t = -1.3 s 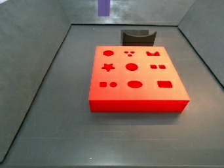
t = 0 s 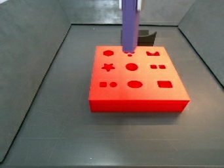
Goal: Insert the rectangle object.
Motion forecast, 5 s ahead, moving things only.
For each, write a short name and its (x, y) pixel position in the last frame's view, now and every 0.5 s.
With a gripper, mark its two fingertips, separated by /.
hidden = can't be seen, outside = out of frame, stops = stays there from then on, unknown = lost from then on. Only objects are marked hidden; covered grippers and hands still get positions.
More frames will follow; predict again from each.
purple rectangular peg: (130, 22) (134, 30) (136, 41) (145, 39) (156, 35) (160, 43) (163, 56) (167, 63) (172, 63) (176, 63) (178, 64)
gripper: (142, 9)/(121, 8) (143, 21)/(126, 18) (142, 36)/(130, 30) (149, 37)/(139, 30) (160, 29)/(154, 22) (165, 42)/(161, 32) (168, 59)/(165, 48) (171, 63)/(168, 53) (176, 62)/(171, 52) (182, 63)/(175, 53) (185, 63)/(178, 54)

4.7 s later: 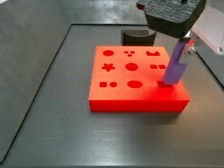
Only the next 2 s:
purple rectangular peg: (178, 63) (177, 65) (170, 66) (172, 68) (173, 70)
gripper: (184, 62)/(177, 53) (183, 64)/(177, 55) (176, 67)/(170, 57) (177, 68)/(171, 58) (174, 77)/(170, 67)

